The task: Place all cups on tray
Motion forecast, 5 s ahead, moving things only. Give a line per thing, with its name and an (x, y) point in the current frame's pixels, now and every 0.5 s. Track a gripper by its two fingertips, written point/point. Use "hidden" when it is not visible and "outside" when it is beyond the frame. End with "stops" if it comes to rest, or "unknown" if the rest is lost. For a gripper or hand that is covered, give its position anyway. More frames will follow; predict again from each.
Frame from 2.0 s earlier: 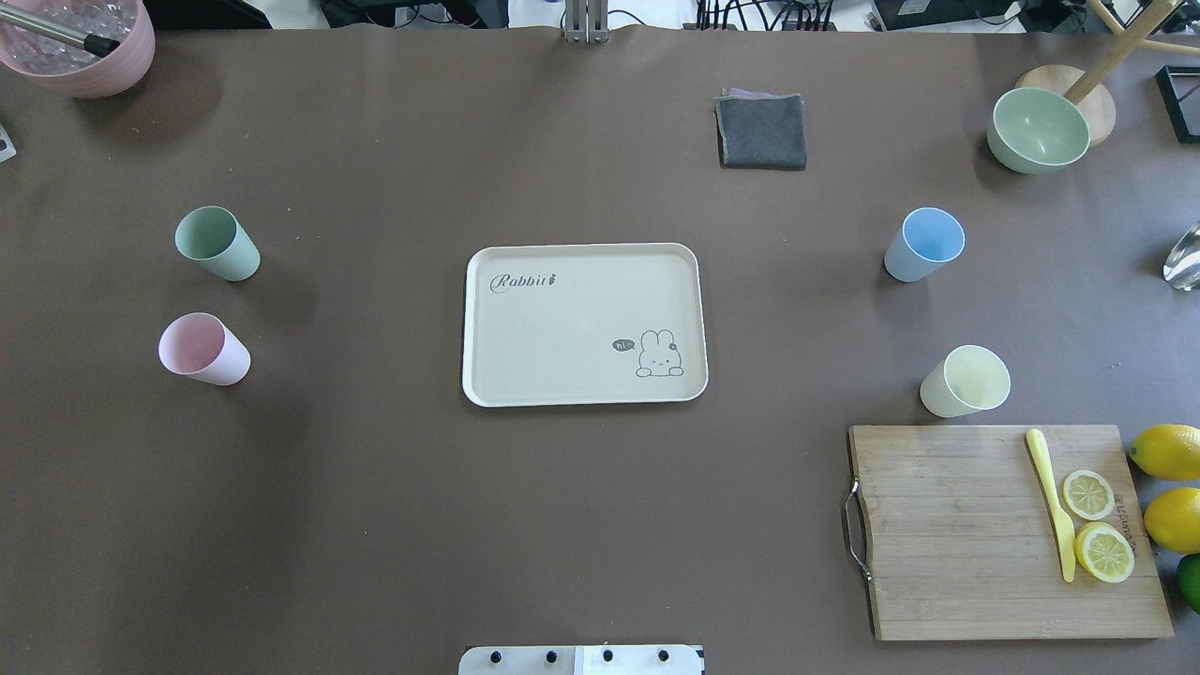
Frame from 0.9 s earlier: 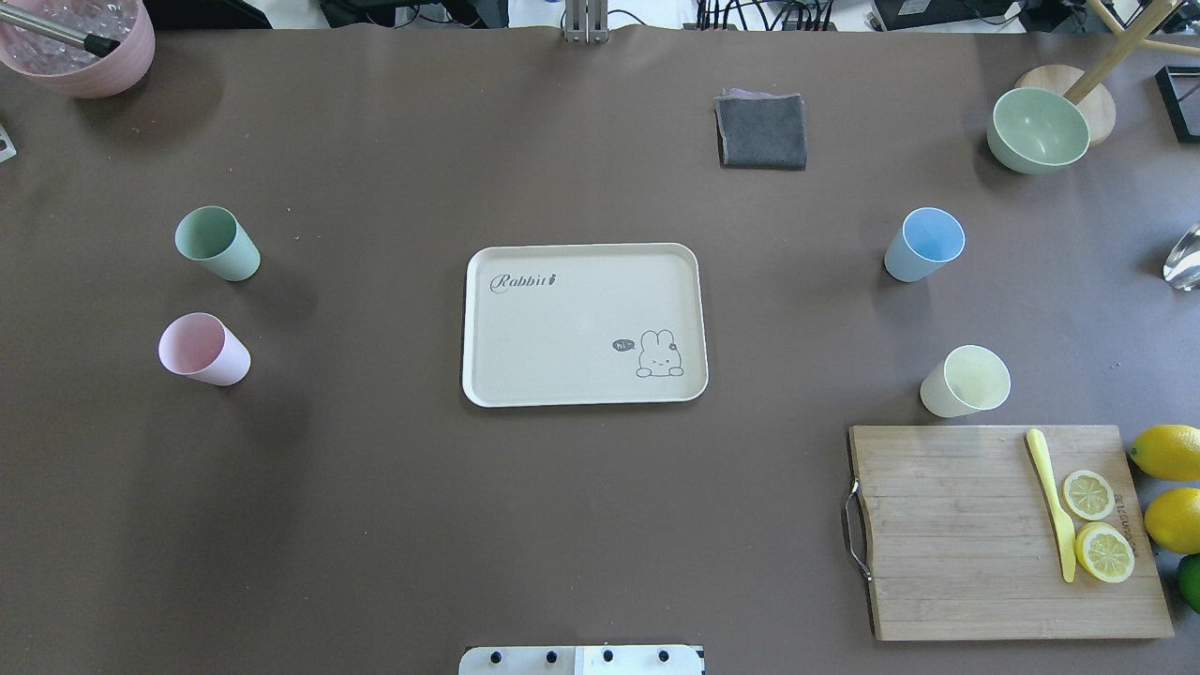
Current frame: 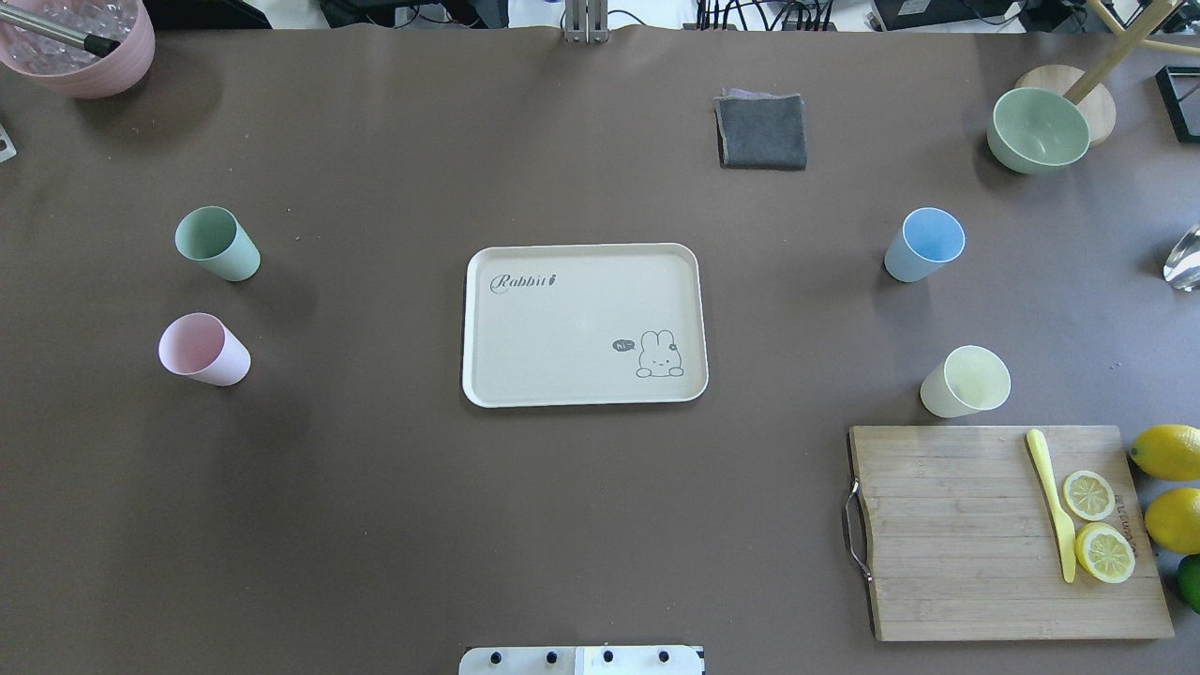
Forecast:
green cup: (217, 244) (217, 244) (217, 244) (217, 244) (239, 228) (329, 198) (406, 224) (460, 258) (478, 289) (480, 266) (487, 260)
blue cup: (924, 244) (924, 244) (924, 244) (924, 244) (924, 244) (924, 244) (924, 244) (924, 244) (892, 220) (854, 193) (762, 198)
robot's left gripper: outside (87, 167)/(147, 174) (141, 197)/(201, 207) (170, 226)/(216, 236) (212, 222)/(218, 223) (294, 187)/(296, 187) (405, 227)/(407, 227) (441, 262)/(443, 262) (451, 285)/(454, 286) (453, 255)/(455, 255) (453, 247)/(481, 247)
robot's right gripper: outside (1093, 216)/(1167, 221) (1051, 228)/(1123, 230) (1048, 234)/(1120, 236) (1034, 239)/(1100, 240) (994, 223)/(1049, 225) (942, 228)/(1000, 233) (942, 242)/(973, 244) (918, 220)/(920, 220) (864, 189)/(866, 190) (774, 206)/(776, 206)

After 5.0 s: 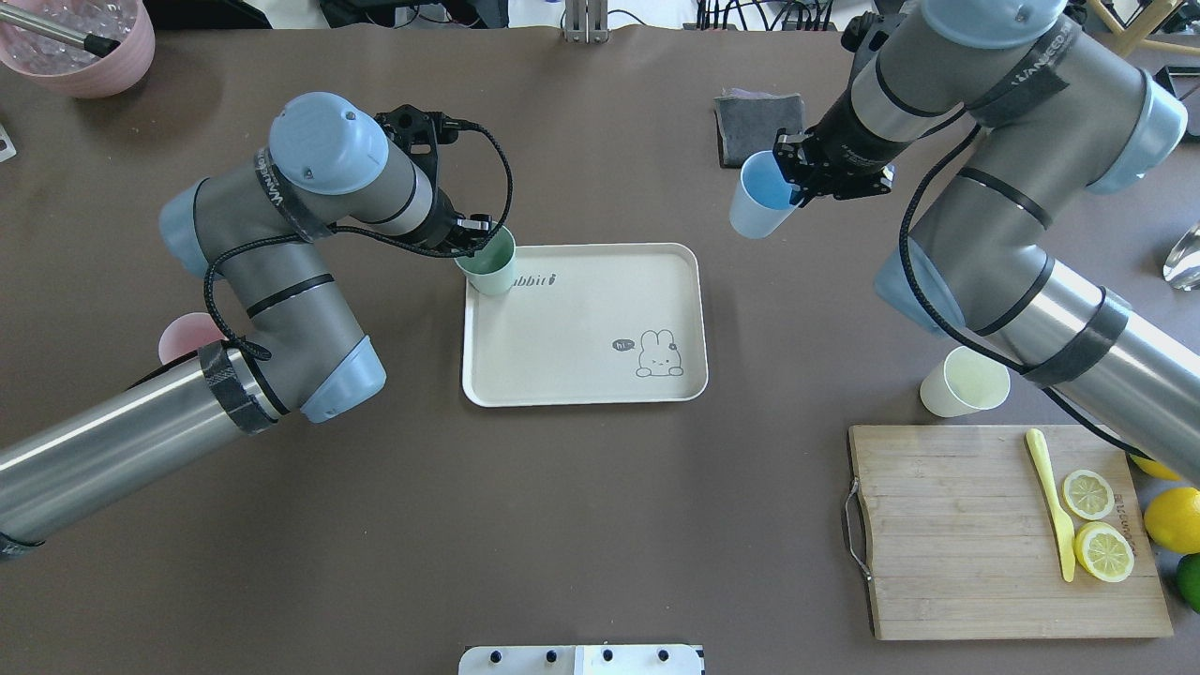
pink cup: (204, 349) (204, 349) (204, 349) (204, 349) (204, 349) (205, 349) (207, 348) (237, 338) (309, 284) (374, 283) (434, 299)
blue cup: (767, 195) (683, 241) (653, 270) (641, 290) stops
robot's left gripper: (454, 248)/(478, 248) (426, 219)/(479, 218) (266, 196)/(335, 206) (124, 254)/(194, 273) (88, 277)/(158, 297) (124, 307)/(191, 325) (149, 349)/(196, 361) (209, 345)/(211, 345) (281, 281)/(283, 281) (359, 283)/(361, 283) (405, 301)/(407, 301)
robot's right gripper: (779, 204)/(781, 205) (713, 239)/(715, 239) (671, 285)/(673, 286) (654, 292)/(670, 297) (638, 239)/(707, 265) (754, 224)/(833, 245) (855, 263)/(940, 279) (939, 308)/(1025, 313) (969, 339)/(1045, 340) (985, 354)/(1053, 356) (969, 365)/(1037, 370)

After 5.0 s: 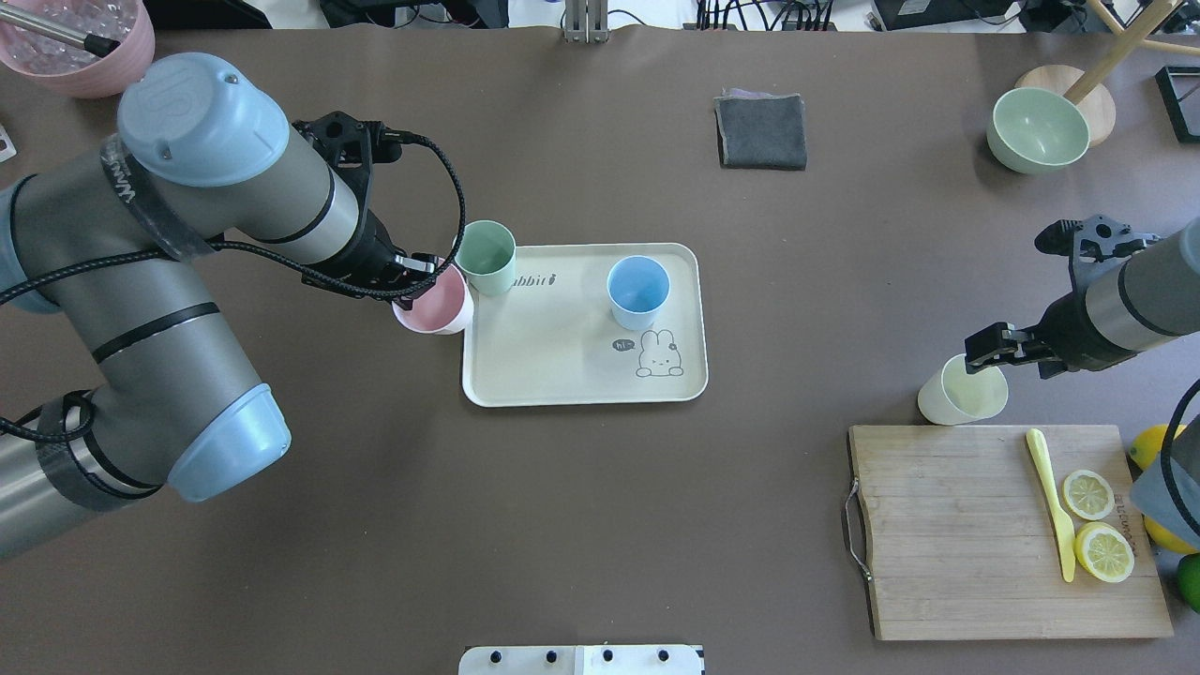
pink cup: (433, 298) (447, 313) (462, 328) (476, 343) (493, 342) (505, 331) (504, 321) stops
pale yellow cup: (962, 390) (944, 380) (926, 370) (908, 359) (836, 320) (763, 309) (709, 327) (683, 334) stops
robot's left gripper: (404, 301)/(407, 301) (413, 301)/(415, 301) (417, 304)/(419, 304) (446, 343)/(448, 343) (475, 350)/(478, 350) (476, 333)/(478, 332) (451, 296)/(502, 293) (432, 277)/(504, 274) (430, 275)/(502, 272) (428, 272)/(501, 270) (311, 246)/(390, 254)
robot's right gripper: (970, 365)/(1038, 369) (972, 374)/(1039, 378) (970, 391)/(1018, 394) (944, 370)/(947, 371) (857, 314)/(860, 314) (785, 315)/(788, 316) (735, 347)/(738, 347) (712, 338)/(715, 339) (705, 341)/(707, 342) (697, 301)/(736, 312) (841, 230)/(917, 238)

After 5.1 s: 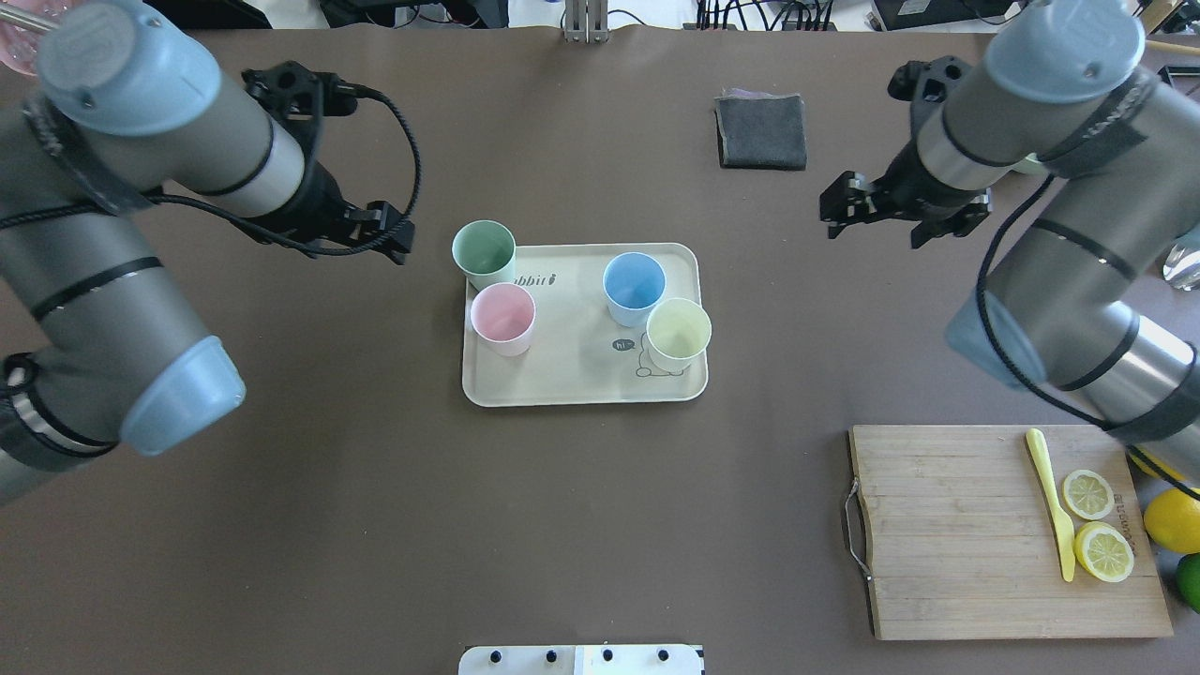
robot's left gripper: (260, 230)/(342, 242) outside/(79, 210) outside outside outside outside outside stops
robot's right gripper: (890, 219)/(966, 223) (1130, 239)/outside outside outside outside outside outside outside outside outside outside

